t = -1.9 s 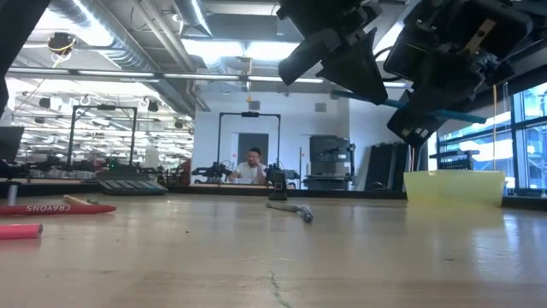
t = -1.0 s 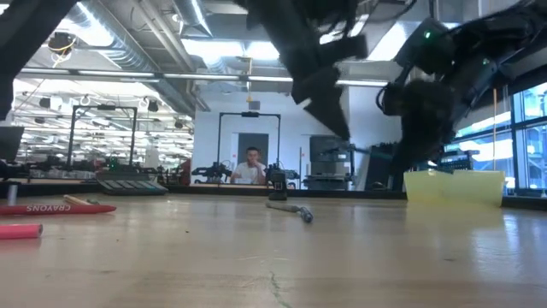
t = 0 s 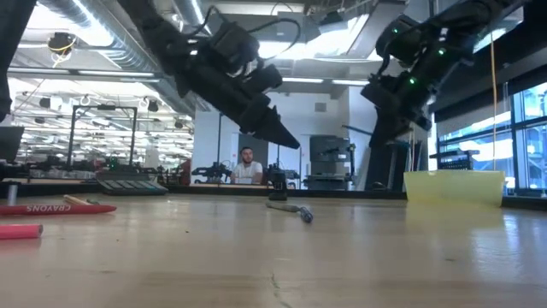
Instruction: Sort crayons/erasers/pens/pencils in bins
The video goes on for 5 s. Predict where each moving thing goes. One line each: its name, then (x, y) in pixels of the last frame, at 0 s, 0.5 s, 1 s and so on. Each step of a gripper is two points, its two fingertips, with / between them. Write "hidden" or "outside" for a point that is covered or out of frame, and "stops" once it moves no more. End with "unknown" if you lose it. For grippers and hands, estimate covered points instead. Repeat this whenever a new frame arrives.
blue pencil: (380, 135) (403, 124) (438, 138) hidden hidden hidden hidden hidden hidden hidden hidden
robot's left gripper: (297, 146)/(299, 147) (291, 152)/(293, 154) (287, 156)/(288, 158) (287, 156)/(288, 158) (287, 155)/(289, 157) (287, 156)/(289, 157) (280, 161)/(282, 164) (269, 171)/(272, 175) (251, 140)/(255, 145) (203, 157)/(203, 153) (72, 167)/(65, 171)
robot's right gripper: (370, 147)/(372, 148) (409, 138)/(410, 137) (445, 153)/(447, 153) (452, 169)/(454, 168) (451, 175)/(456, 173) (446, 175)/(457, 171) (393, 142)/(402, 141) (352, 118)/(359, 120) (335, 120)/(338, 124) (327, 110)/(329, 115) (319, 82)/(319, 90)

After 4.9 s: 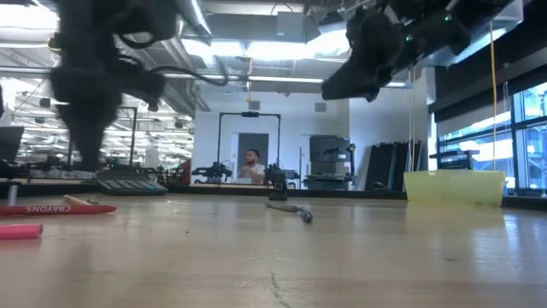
orange pencil: (79, 202) (79, 202) (84, 202) (92, 203) (118, 203) (157, 186) (228, 129) (259, 88) (290, 47) (308, 50) (377, 95)
green crayon: (93, 202) (93, 202) (104, 203) (122, 204) (160, 203) (195, 201) (211, 199) (213, 199) stops
robot's left gripper: (95, 170)/(94, 172) (65, 178)/(44, 183) (74, 194)/(57, 199) (94, 203)/(79, 208) (87, 206)/(83, 207) (131, 194)/(131, 194) (226, 131)/(226, 131) (290, 59)/(291, 58) (295, 50)/(295, 49) (295, 51)/(296, 48) (270, 96)/(275, 89)
robot's right gripper: (322, 90)/(322, 98) (312, 69)/(313, 78) (315, 77)/(316, 85) (316, 78)/(316, 86) (316, 80)/(317, 87) (318, 91)/(320, 96) (326, 98)/(326, 107) (330, 34)/(324, 54) (297, 21)/(293, 37) (292, 41)/(292, 44) (378, 115)/(379, 115)

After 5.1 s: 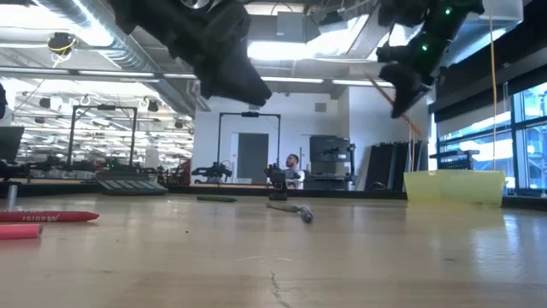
orange pencil: (394, 105) (446, 151) hidden hidden hidden hidden hidden hidden hidden hidden hidden
pink pencil: (20, 231) (20, 231) (20, 231) (20, 231) (21, 230) (22, 230) (31, 226) (72, 207) (194, 133) (260, 105) (284, 78)
red crayon: (46, 216) (46, 216) (46, 216) (46, 216) (46, 216) (46, 216) (46, 216) (63, 213) (126, 198) (117, 195) (115, 194)
robot's left gripper: (266, 103)/(271, 97) (261, 110)/(266, 104) (261, 109)/(266, 102) (252, 114)/(256, 110) (111, 152)/(100, 140) outside outside (63, 210)/(62, 210) (225, 126)/(225, 126) (275, 95)/(276, 95) (295, 67)/(295, 67)
robot's right gripper: (393, 118)/(395, 118) (430, 150)/(431, 149) (445, 172)/(448, 170) (430, 164)/(438, 158) (373, 125)/(381, 127) (363, 112)/(370, 116) (363, 111)/(370, 115) (363, 111)/(370, 115) (334, 108)/(338, 116) (309, 70)/(307, 86) (291, 49)/(289, 68)

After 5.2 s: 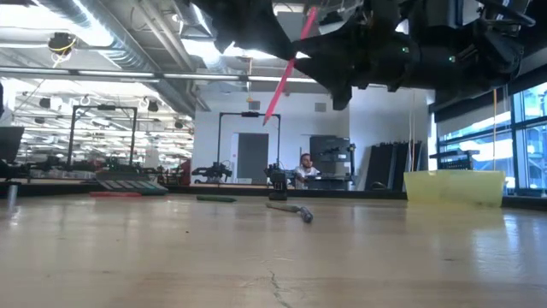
pink pencil: (289, 67) (293, 64) (298, 69) (331, 117) (396, 140) (439, 156) hidden hidden hidden hidden hidden
robot's left gripper: (295, 56)/(296, 55) (298, 53)/(299, 52) (300, 52)/(301, 51) (266, 105)/(272, 101) (238, 151)/(246, 150) (239, 150)/(245, 149) (239, 150)/(245, 149) (213, 143)/(218, 143) (162, 150)/(169, 152) (118, 161)/(127, 167) (118, 161)/(127, 168)
robot's right gripper: (291, 49)/(289, 63) (296, 31)/(292, 42) (294, 39)/(293, 42) (319, 95)/(319, 97) (404, 113)/(407, 112) (423, 157)/(425, 156) (421, 175)/(429, 171) (396, 159)/(403, 156) (353, 143)/(358, 142) (344, 137)/(349, 137) (325, 114)/(329, 115)

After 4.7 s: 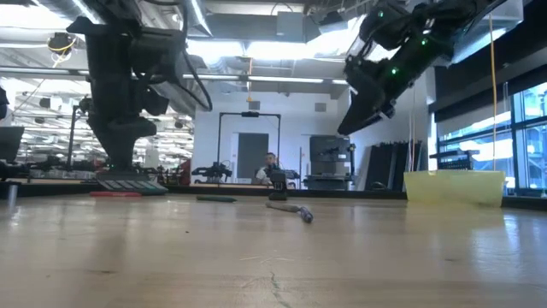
red crayon: (115, 194) (115, 194) (115, 194) (116, 194) (117, 194) (118, 194) (139, 185) (189, 164) (241, 125) (259, 83) (270, 52)
robot's left gripper: (117, 162)/(124, 168) (96, 166)/(106, 173) (102, 171)/(111, 176) (100, 181)/(109, 186) (96, 195)/(105, 200) (103, 199)/(106, 201) (105, 197)/(105, 197) (144, 183)/(145, 183) (244, 125)/(245, 124) (267, 76)/(267, 74) (266, 66)/(266, 64)
robot's right gripper: (338, 133)/(343, 134) (327, 114)/(331, 115) (328, 116)/(332, 117) (329, 117)/(332, 117) (331, 120)/(335, 120) (331, 121)/(333, 122) (367, 145)/(367, 147) (328, 119)/(331, 128) (291, 93)/(293, 107) (277, 51)/(276, 70) (274, 42)/(273, 54)

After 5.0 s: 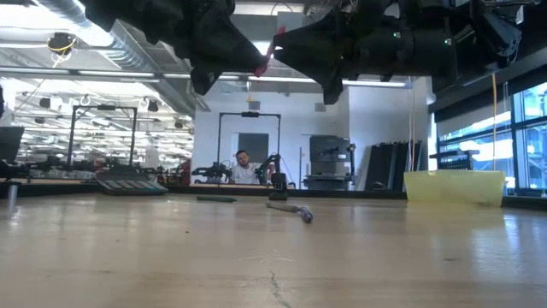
red crayon: (270, 52) (269, 48) (272, 42) (358, 83) (444, 124) hidden hidden hidden hidden hidden hidden
robot's left gripper: (266, 66)/(266, 64) (266, 63)/(266, 61) (268, 58)/(268, 57) (252, 105)/(254, 96) (230, 139)/(235, 136) (225, 140)/(229, 141) (225, 141)/(228, 143) (216, 178)/(218, 179) (215, 179)/(217, 181) (215, 187)/(215, 189) (206, 209)/(207, 210)
robot's right gripper: (274, 42)/(273, 54) (268, 24)/(267, 37) (264, 36)/(264, 40) (292, 86)/(293, 89) (429, 133)/(429, 136) (538, 20)/(533, 30) outside outside outside outside outside

